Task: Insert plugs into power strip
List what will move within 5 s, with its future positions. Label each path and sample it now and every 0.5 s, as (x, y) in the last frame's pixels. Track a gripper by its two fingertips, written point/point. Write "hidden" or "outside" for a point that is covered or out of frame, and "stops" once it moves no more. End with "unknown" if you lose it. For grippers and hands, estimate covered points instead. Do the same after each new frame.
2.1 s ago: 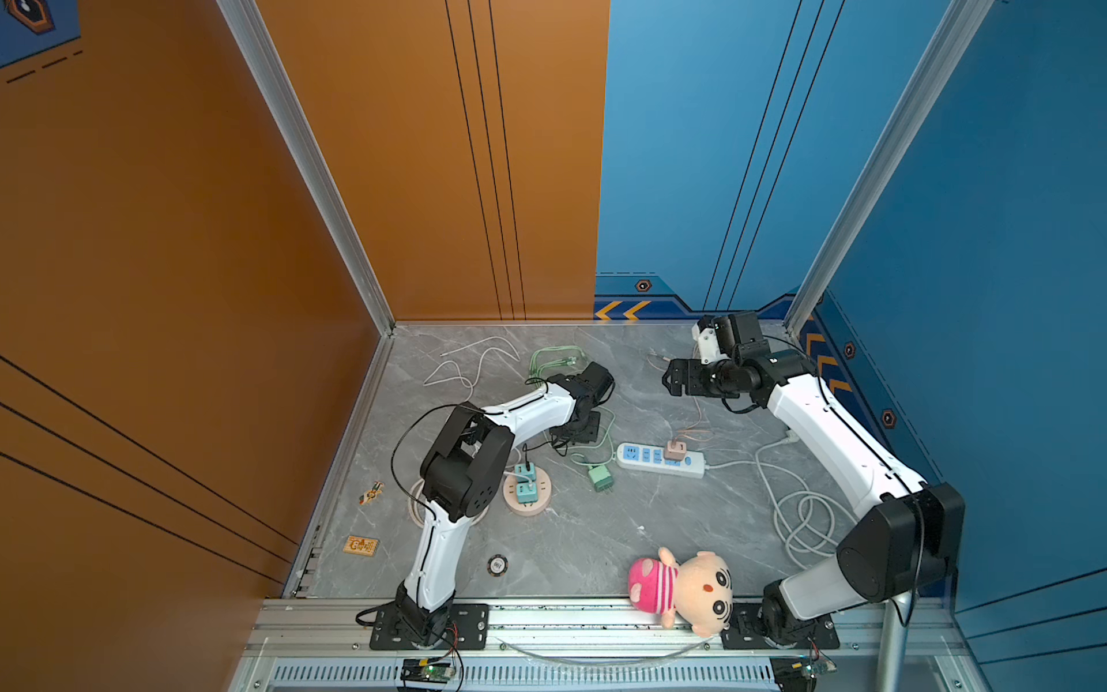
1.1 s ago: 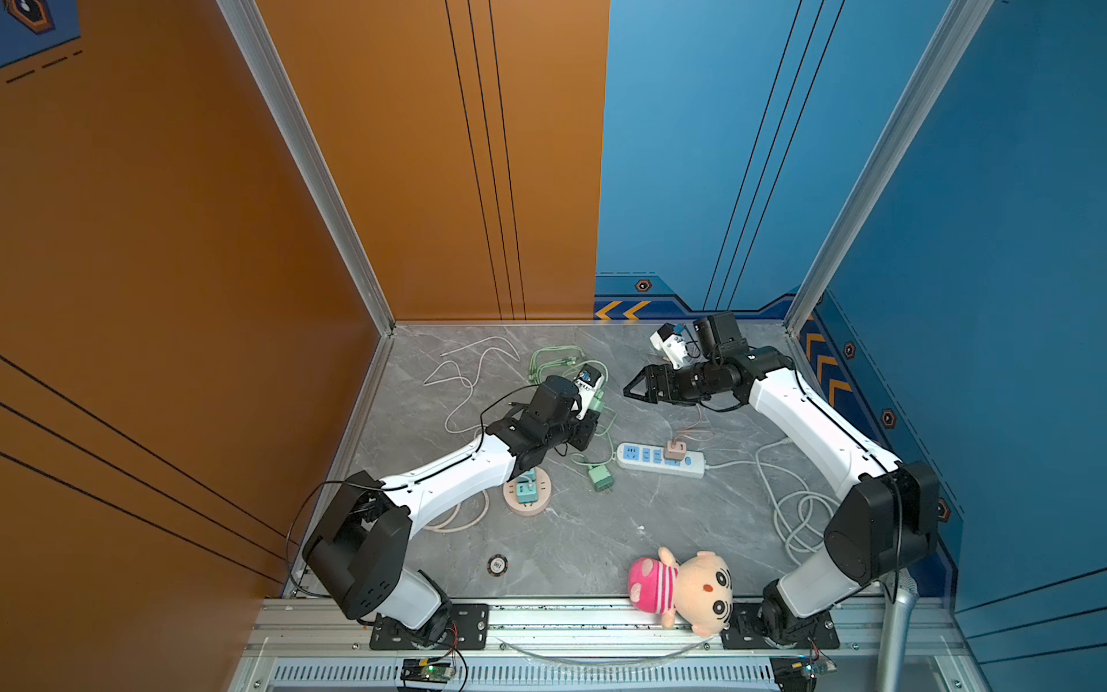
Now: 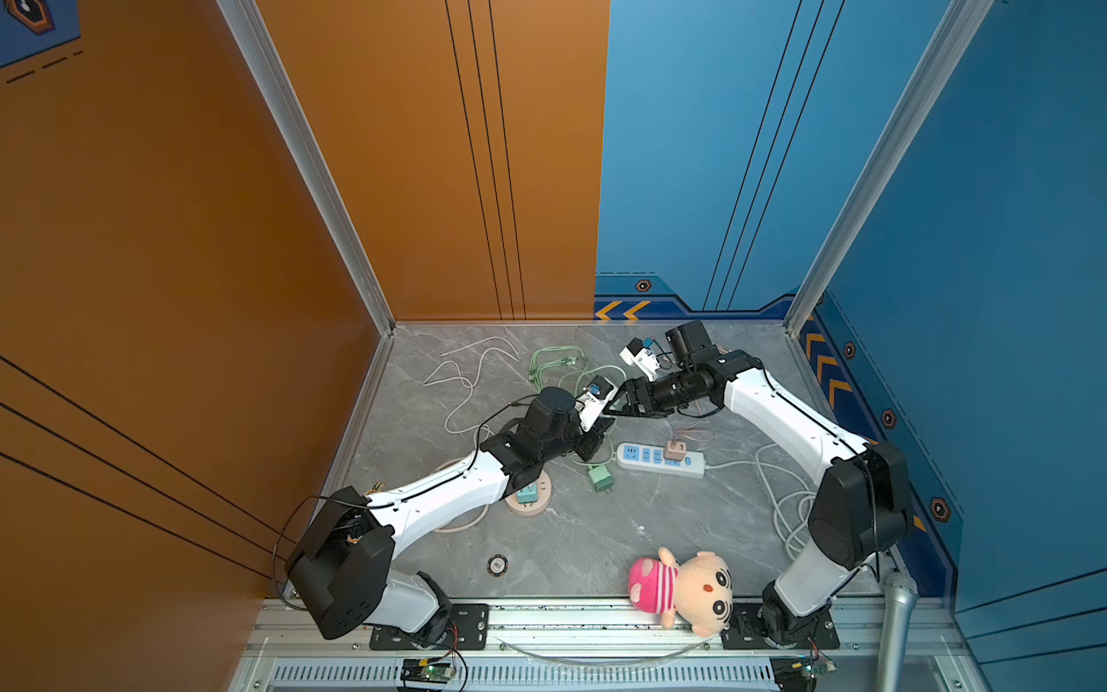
light green charger plug: (614, 412) (616, 412) (616, 413) (618, 413) (629, 412) (643, 422) (657, 432) (657, 438) hidden hidden hidden
robot's left gripper: (604, 412)/(612, 420) (606, 416)/(614, 425) (605, 418)/(614, 427) (596, 409)/(612, 426) (578, 417)/(597, 434) (567, 421)/(587, 437) stops
robot's right gripper: (604, 410)/(622, 412) (603, 415)/(614, 415) (603, 420)/(613, 418) (605, 418)/(616, 416) (622, 410)/(633, 402) (641, 423)/(651, 410) (650, 437)/(656, 421) (651, 446)/(654, 429) stops

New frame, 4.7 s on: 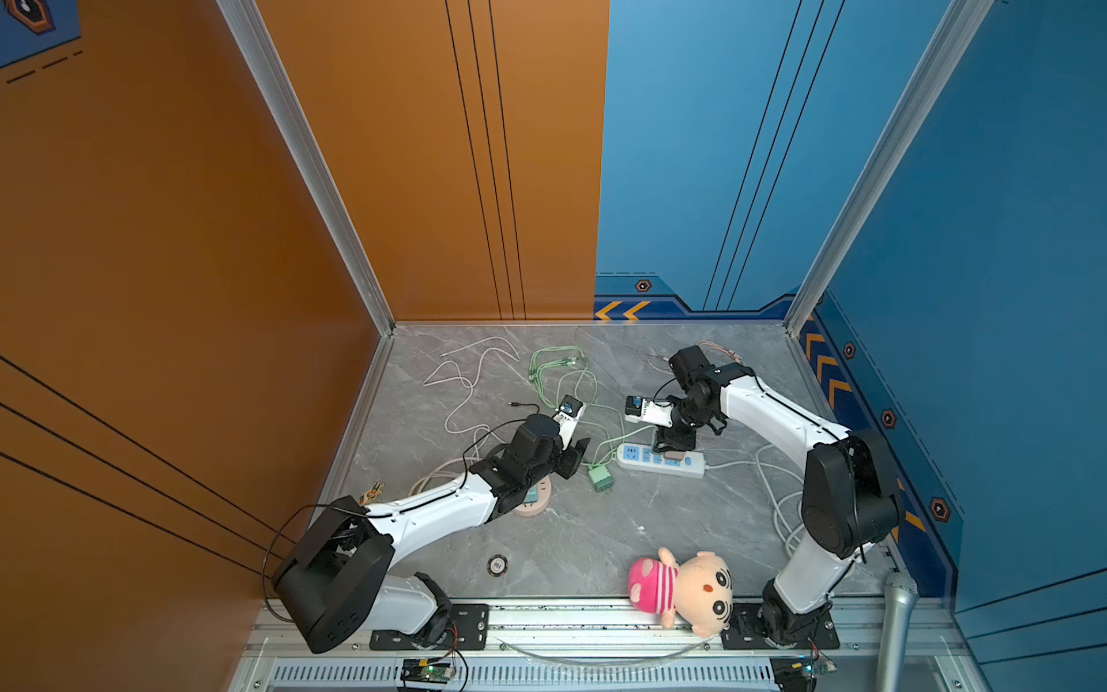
robot's right gripper: (656, 449)/(657, 433) (657, 450)/(659, 434) (658, 456)/(659, 440) (658, 458)/(659, 442) (657, 460)/(658, 444) (657, 459)/(658, 443) (656, 459)/(658, 443) (658, 462)/(660, 440) (655, 468)/(659, 430) stops

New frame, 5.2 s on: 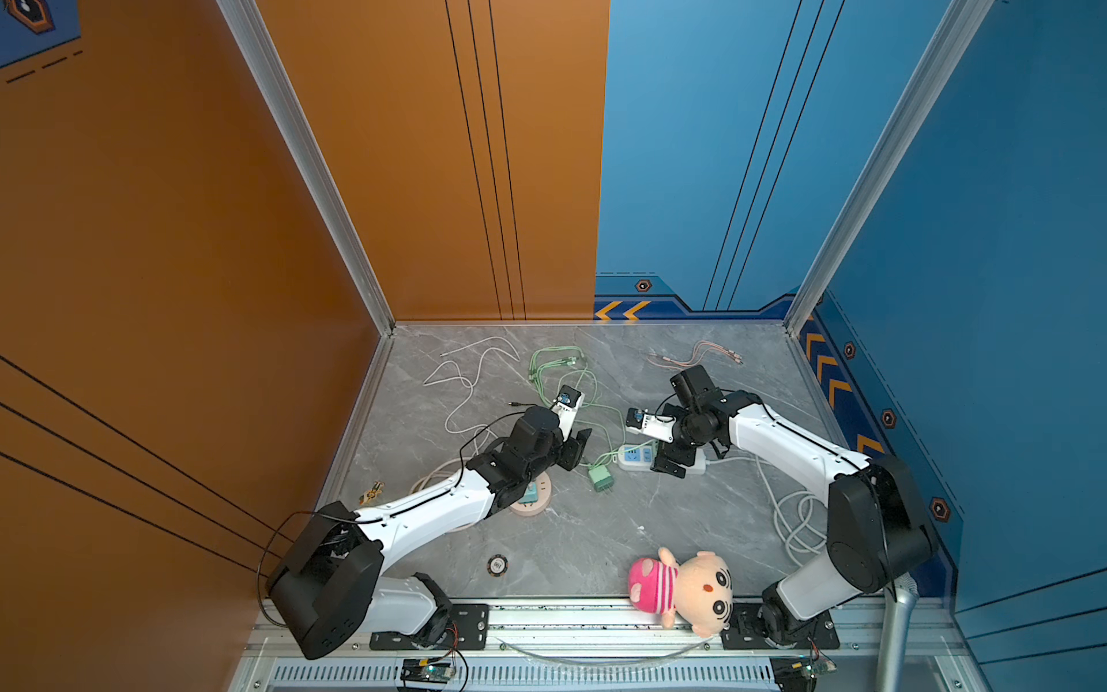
robot's left gripper: (568, 419)/(590, 432) (566, 416)/(588, 429) (564, 416)/(586, 428) (559, 412)/(582, 423) (593, 400)/(608, 406) (653, 429)/(655, 430) (660, 440)/(661, 440) (665, 442)/(666, 442) (666, 443)/(667, 443) (659, 437)/(663, 438) (594, 411)/(605, 412)
robot's right gripper: (653, 468)/(661, 428) (650, 462)/(658, 422) (646, 446)/(659, 407) (653, 395)/(685, 364) (661, 372)/(687, 356) (682, 357)/(694, 356) (695, 364)/(710, 365) (694, 375)/(710, 376) (692, 381)/(709, 381) (687, 375)/(708, 374) (679, 375)/(704, 372)

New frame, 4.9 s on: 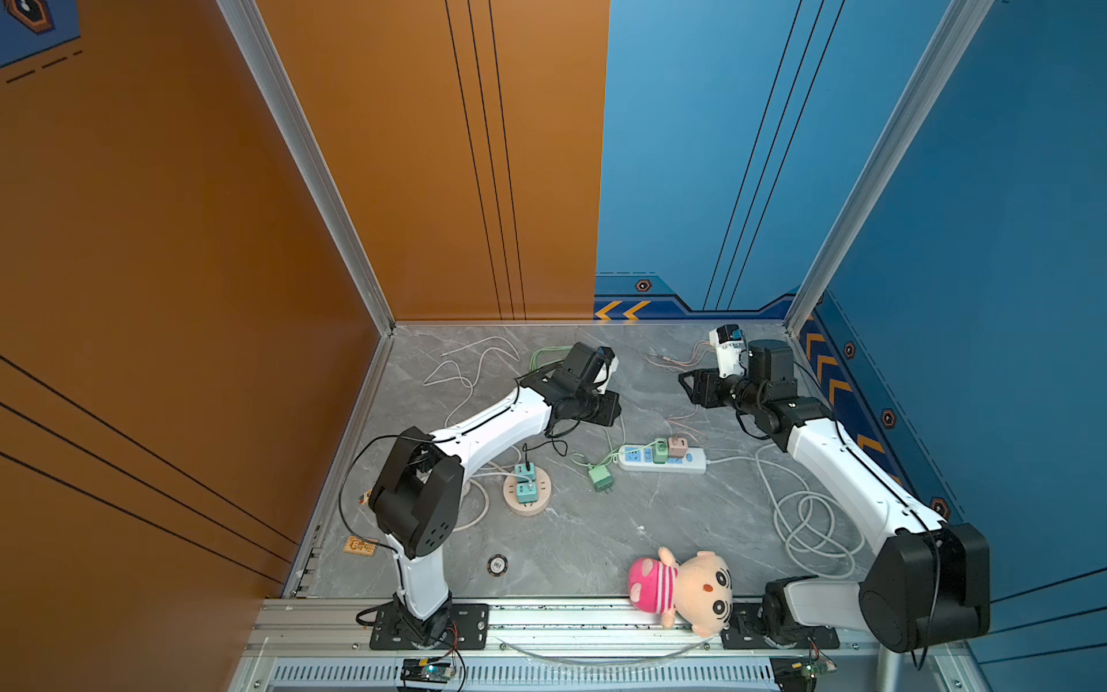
green cube charger plug: (600, 477) (600, 477) hidden hidden hidden hidden hidden hidden hidden (607, 400) (610, 400)
robot's left gripper: (612, 411)/(621, 413) (567, 446)/(588, 450) (578, 478)/(603, 484) (584, 474)/(611, 476) (585, 479)/(612, 478) (589, 479)/(607, 477) (568, 477)/(585, 478) (570, 443)/(588, 446) (578, 406)/(595, 413) (594, 400)/(607, 413) (599, 392)/(611, 406)
robot's right gripper: (680, 377)/(704, 375) (676, 360)/(701, 358) (672, 362)/(701, 360) (677, 363)/(707, 361) (679, 363)/(709, 361) (679, 363)/(710, 361) (680, 362)/(710, 362) (672, 358)/(699, 357) (648, 355)/(664, 353) (638, 373)/(647, 371) (623, 398)/(631, 392)

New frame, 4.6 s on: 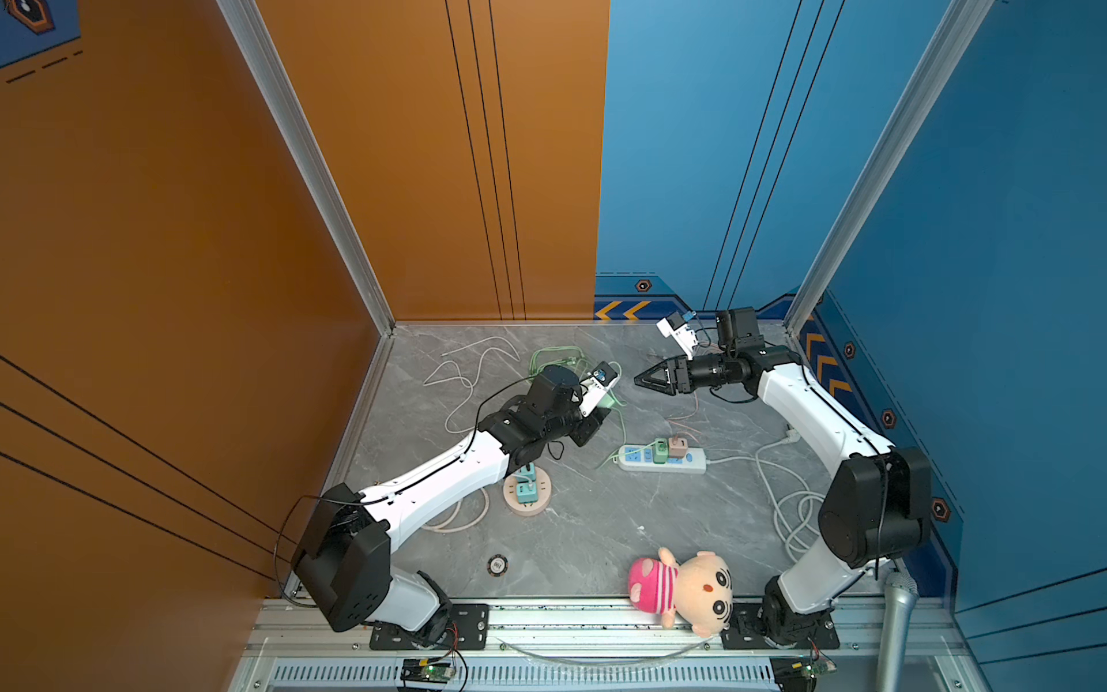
green cube charger plug: (607, 400) (610, 400) (613, 400) (618, 402) (622, 403) (624, 403) (626, 403) (628, 405) (628, 405) (628, 403) (640, 398)
robot's left gripper: (596, 398)/(608, 411) (599, 392)/(611, 406) (606, 396)/(617, 411) (610, 398)/(621, 414) (614, 398)/(624, 413) (615, 395)/(625, 411) (615, 397)/(624, 413) (617, 401)/(625, 418) (618, 400)/(627, 417) (617, 390)/(630, 413) (573, 384)/(595, 408)
robot's right gripper: (635, 380)/(644, 377) (623, 401)/(631, 395) (619, 406)/(627, 398) (618, 404)/(625, 399) (619, 404)/(624, 400) (622, 403)/(625, 401) (622, 406)/(625, 404) (615, 415)/(622, 407) (616, 413)/(622, 408) (615, 411)/(620, 407) (632, 409)/(637, 404)

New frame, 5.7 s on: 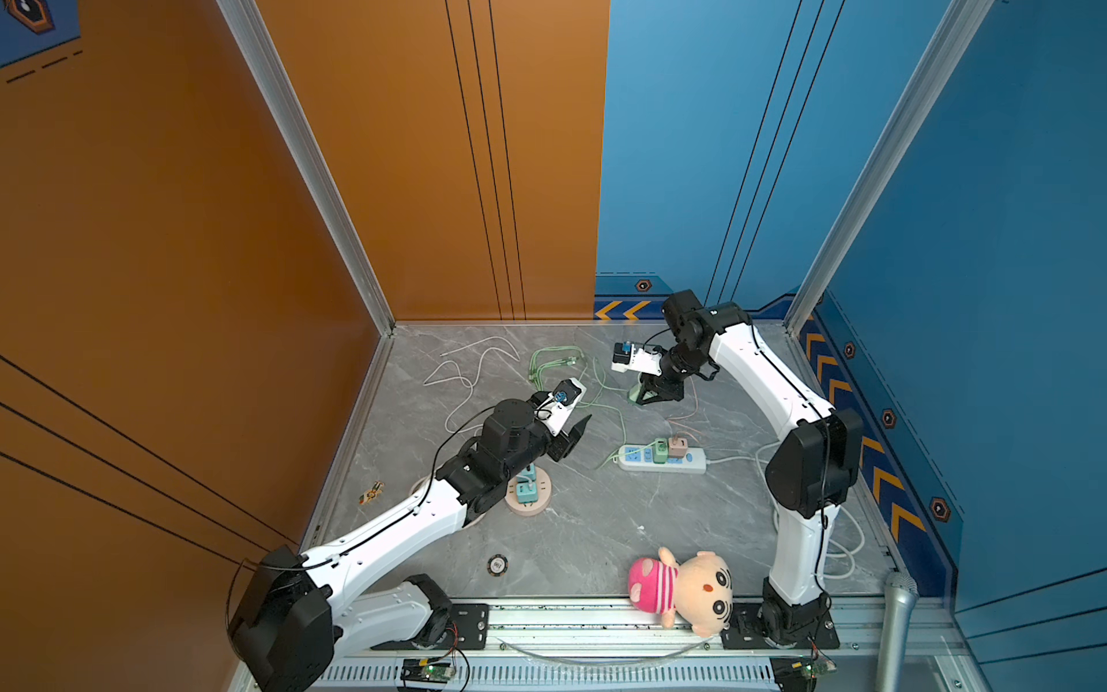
green cube charger plug: (638, 393) (634, 409) (631, 426) (631, 439) stops
robot's right gripper: (639, 401)/(640, 391) (637, 419)/(635, 409) (639, 439)/(637, 429) (637, 445)/(635, 434) stops

